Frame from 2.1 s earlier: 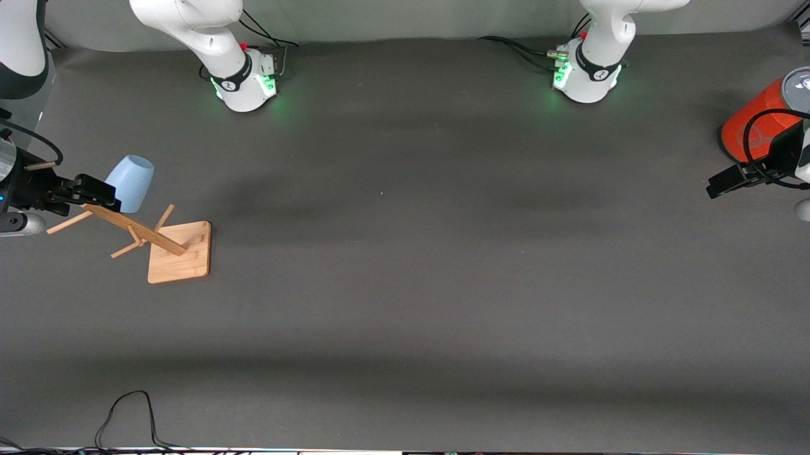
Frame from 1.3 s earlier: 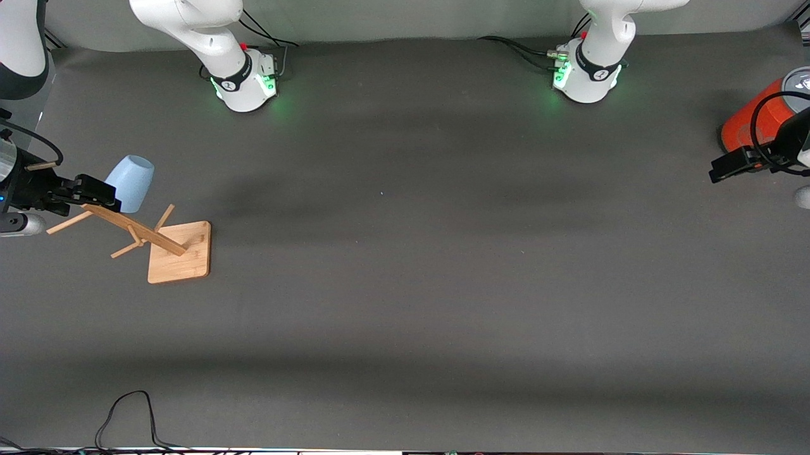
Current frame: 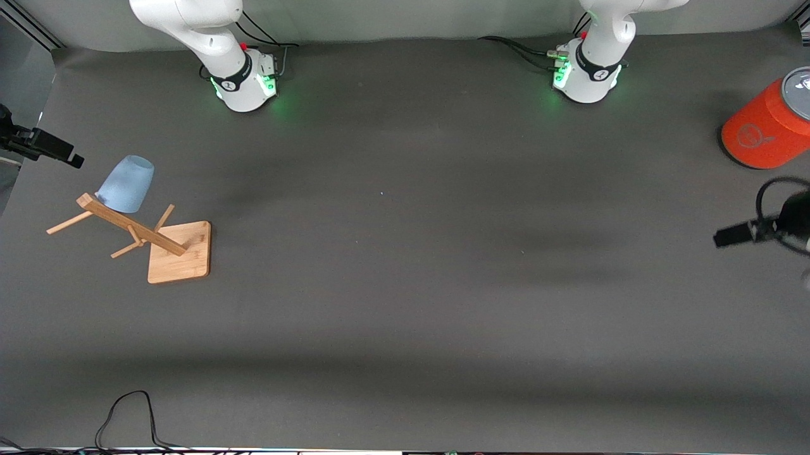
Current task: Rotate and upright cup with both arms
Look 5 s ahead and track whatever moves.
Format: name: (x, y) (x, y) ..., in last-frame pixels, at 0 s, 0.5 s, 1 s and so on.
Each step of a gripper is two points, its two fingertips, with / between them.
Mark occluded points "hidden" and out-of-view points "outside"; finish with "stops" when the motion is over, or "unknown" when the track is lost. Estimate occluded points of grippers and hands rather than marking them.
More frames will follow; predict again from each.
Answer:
light blue cup: (128, 183) (128, 183) (128, 183) (128, 183) (128, 183) (132, 160) (173, 133) (282, 131) (402, 169) (440, 191) (447, 194)
robot's left gripper: (718, 238)/(770, 228) (701, 271)/(751, 264) stops
robot's right gripper: (40, 157)/(80, 164) (63, 156)/(94, 176) (98, 181)/(127, 200) (112, 183)/(139, 202) (115, 185)/(138, 201) (117, 168)/(140, 185) (142, 128)/(165, 149) (263, 113)/(282, 140) (399, 159)/(406, 190) (435, 179)/(435, 206) (439, 183)/(439, 208)

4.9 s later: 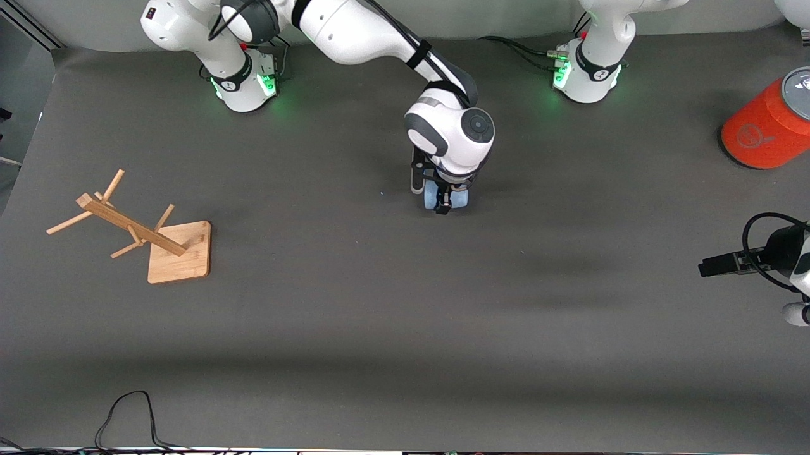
robot's left gripper: (702, 271)/(752, 265) (702, 271)/(752, 265) (702, 271)/(752, 265) (701, 270)/(751, 265) (675, 267)/(724, 261) (582, 254)/(630, 242) (467, 207)/(513, 193) (422, 195)/(458, 187) (418, 202)/(446, 199) (431, 205)/(454, 206) (443, 209)/(455, 210)
robot's right gripper: (438, 184)/(437, 209) (442, 182)/(442, 209) (445, 183)/(445, 212) (431, 152)/(432, 187) (309, 133)/(324, 175) (165, 140)/(198, 171) (99, 165)/(138, 181) (80, 192)/(125, 195) (68, 202)/(113, 206) stops

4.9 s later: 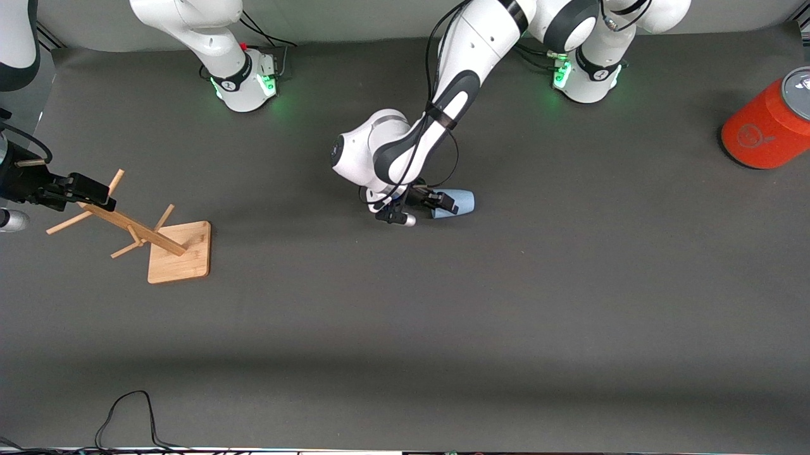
light blue cup: (452, 202) (446, 204) (453, 211) (489, 199) (532, 167) (511, 190) (471, 211) (464, 221) stops
robot's left gripper: (440, 208)/(456, 210) (449, 209)/(452, 209) (455, 210)/(456, 210) (512, 206)/(515, 205) (552, 162)/(555, 162) (524, 189)/(527, 189) (484, 209)/(486, 208) (472, 224)/(474, 223) (472, 225)/(477, 224) (471, 218)/(502, 209) (537, 219)/(580, 200)

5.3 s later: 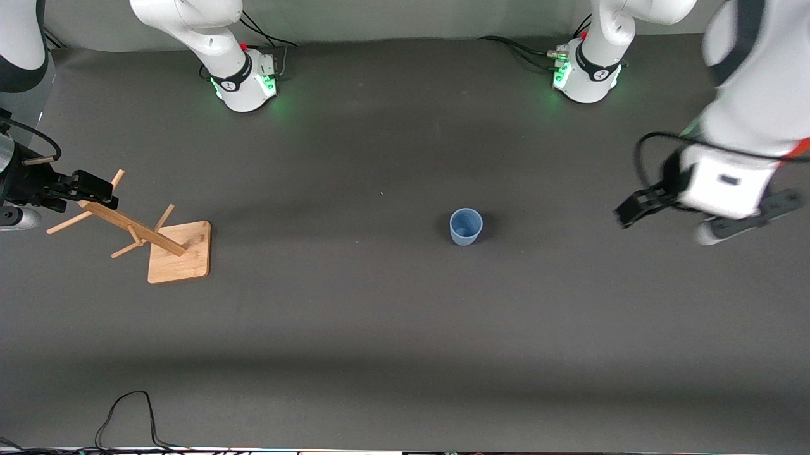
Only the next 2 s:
robot's left gripper: (624, 222)/(670, 203) (650, 179)/(701, 162) (642, 176)/(693, 161) (638, 177)/(689, 162) (681, 190)/(732, 175)

